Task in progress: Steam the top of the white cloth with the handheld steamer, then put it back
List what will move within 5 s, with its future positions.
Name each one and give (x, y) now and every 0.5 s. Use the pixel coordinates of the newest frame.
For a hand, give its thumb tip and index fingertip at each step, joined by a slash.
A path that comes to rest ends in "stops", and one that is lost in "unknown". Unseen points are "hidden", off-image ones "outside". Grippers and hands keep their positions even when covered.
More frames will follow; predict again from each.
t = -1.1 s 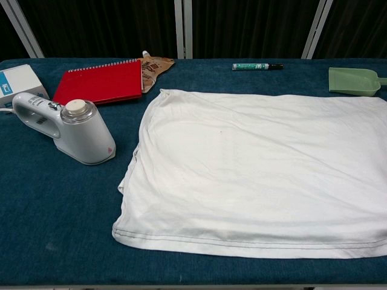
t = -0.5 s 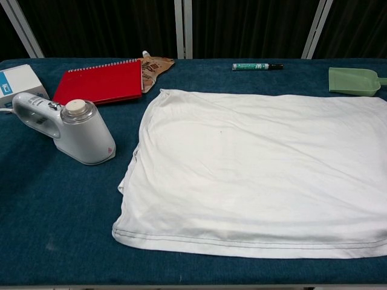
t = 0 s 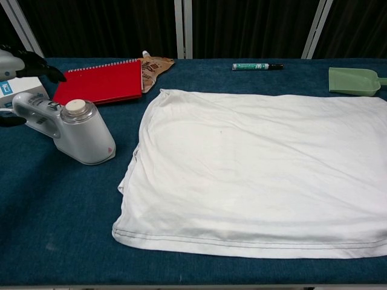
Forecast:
white handheld steamer: (68, 128) (68, 128) (68, 128) (67, 130) (63, 129) (68, 117) (159, 120) (193, 129) (167, 106) (160, 87) (204, 109)
left robot hand: (25, 121)/(65, 81) (44, 124)/(67, 104) (43, 132)/(65, 110) (52, 133)/(58, 121) (51, 136)/(52, 124) (54, 117)/(66, 103) (145, 123)/(157, 103) (182, 129)/(193, 113) (160, 111)/(164, 98) (152, 95)/(149, 81) (197, 115)/(201, 101)

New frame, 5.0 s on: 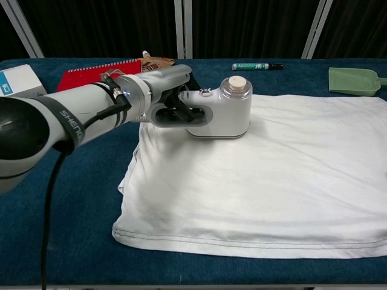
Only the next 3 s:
white handheld steamer: (204, 109) (177, 121) (115, 118) (51, 89) (42, 123) (48, 128) (48, 128)
left robot hand: (197, 115)/(201, 101) (172, 127)/(175, 112) (111, 126)/(113, 111) (42, 100)/(35, 83) (30, 134)/(29, 117) (24, 141)/(39, 94) outside

